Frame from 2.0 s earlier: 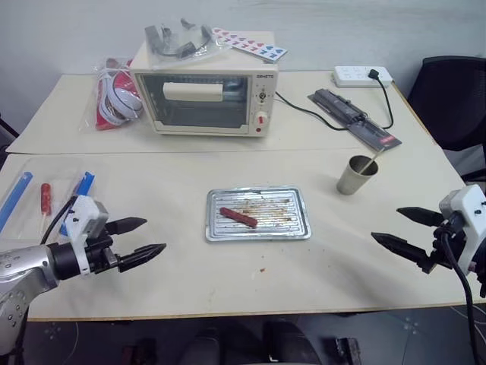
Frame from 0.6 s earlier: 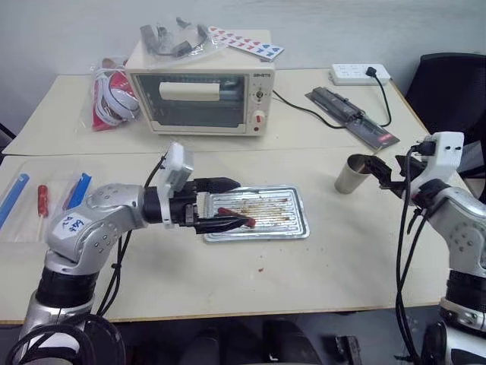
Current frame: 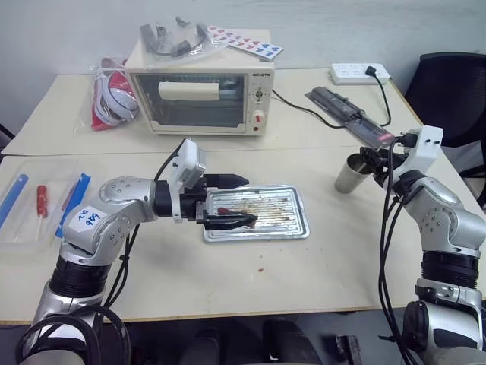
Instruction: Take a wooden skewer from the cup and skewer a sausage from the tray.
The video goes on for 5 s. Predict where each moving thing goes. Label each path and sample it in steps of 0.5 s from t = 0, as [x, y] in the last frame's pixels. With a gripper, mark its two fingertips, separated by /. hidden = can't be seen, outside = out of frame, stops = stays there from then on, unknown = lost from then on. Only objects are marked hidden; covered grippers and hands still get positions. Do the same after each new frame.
wooden skewer: [364, 169] [364, 170] [364, 171] [364, 172] [371, 159] [388, 125] [300, 136] [268, 141] stops
left gripper: [250, 182]/[258, 217] [249, 180]/[258, 216] [249, 179]/[259, 214] [250, 180]/[260, 216] [249, 179]/[259, 215] [246, 177]/[257, 211] [237, 160]/[257, 191] [250, 138]/[273, 166] [252, 138]/[271, 154] [254, 135]/[267, 143] [259, 137]/[269, 144]
right gripper: [360, 149]/[374, 149] [368, 141]/[372, 140] [380, 125]/[383, 123] [373, 150]/[378, 147] [375, 144]/[380, 142] [395, 110]/[399, 108] [315, 115]/[318, 112] [283, 119]/[286, 116] [285, 115]/[287, 113] stops

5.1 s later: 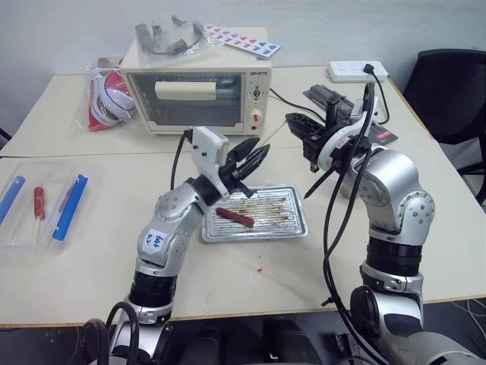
wooden skewer: [268, 138] [269, 137] [245, 130] [188, 166] [168, 187] [158, 189] [159, 186] [159, 183] [189, 190] [218, 197] [226, 196]
red sausage: [237, 217] [237, 217] [237, 217] [237, 217] [237, 217] [237, 217] [236, 217] [235, 217] [258, 211] [280, 204] [286, 200]
left gripper: [260, 138]/[270, 144] [263, 137]/[267, 140] [235, 136]/[237, 139] [177, 170]/[180, 173] [155, 188]/[158, 192] [144, 190]/[147, 194] [145, 187]/[148, 191] [147, 183]/[150, 187] [172, 189]/[174, 193] [198, 195]/[199, 200] [204, 194]/[205, 198]
right gripper: [286, 116]/[288, 114] [286, 115]/[289, 113] [289, 119]/[295, 116] [254, 189]/[261, 179] [237, 210]/[244, 197] [224, 221]/[232, 204] [227, 221]/[232, 208] [230, 221]/[234, 212] [254, 215]/[256, 206] [278, 210]/[279, 199] [284, 207]/[286, 194]

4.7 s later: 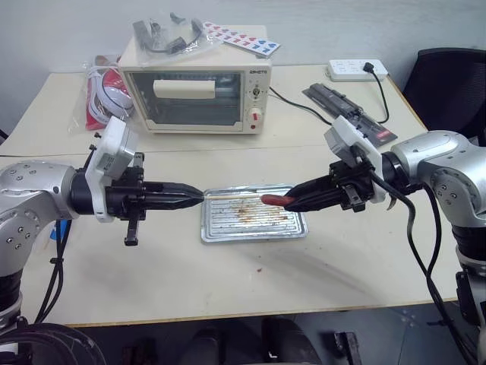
wooden skewer: [226, 197] [226, 196] [228, 194] [229, 195] [231, 203] [238, 208] [242, 212] [207, 198] [103, 200] [2, 195] [11, 200]
red sausage: [286, 202] [286, 198] [286, 197] [286, 199] [286, 209] [296, 216] [297, 219] [251, 190] [138, 178] [21, 174] [36, 176]
left gripper: [204, 195]/[204, 199] [205, 193]/[205, 198] [206, 191]/[207, 195] [208, 191]/[208, 197] [210, 198]/[210, 203] [218, 202]/[217, 208] [222, 205]/[222, 210] [190, 198]/[192, 202] outside outside [3, 213]/[5, 217]
right gripper: [284, 208]/[285, 196] [285, 205]/[286, 193] [284, 204]/[286, 192] [285, 207]/[286, 194] [284, 216]/[284, 203] [280, 220]/[279, 207] [276, 217]/[273, 206] [276, 183]/[276, 164] [266, 180]/[267, 152] [256, 188]/[257, 151] [261, 187]/[263, 151]

